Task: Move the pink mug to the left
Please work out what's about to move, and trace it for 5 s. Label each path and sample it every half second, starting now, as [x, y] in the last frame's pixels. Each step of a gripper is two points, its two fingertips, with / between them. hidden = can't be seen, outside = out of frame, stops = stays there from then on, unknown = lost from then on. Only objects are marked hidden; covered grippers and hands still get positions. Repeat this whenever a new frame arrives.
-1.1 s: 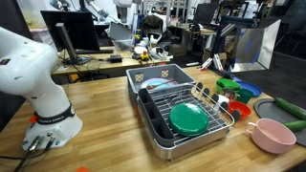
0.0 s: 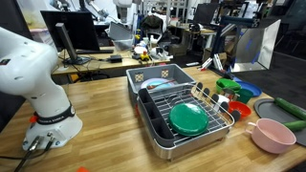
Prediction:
gripper: outside outside/[304, 98] outside/[304, 97] [288, 95]/[283, 106] [273, 101]/[273, 114] [272, 101]/[273, 115] [259, 108]/[264, 123] [248, 115]/[254, 130] [248, 122]/[254, 136] [246, 125]/[250, 134] [249, 128]/[250, 130]

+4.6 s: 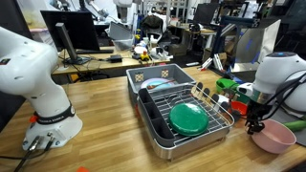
pink mug: [273, 136] [274, 133] [275, 130] [275, 129] [275, 130] [271, 140] [256, 153] [233, 158] [224, 160] stops
gripper: [247, 125]/[250, 133] [249, 128]/[250, 130] [252, 125]/[254, 127] [252, 125]/[253, 127] [251, 124]/[253, 127] [247, 133]/[249, 135] [234, 150]/[236, 154] [213, 163]/[215, 166] outside [196, 167]/outside [198, 162]/outside

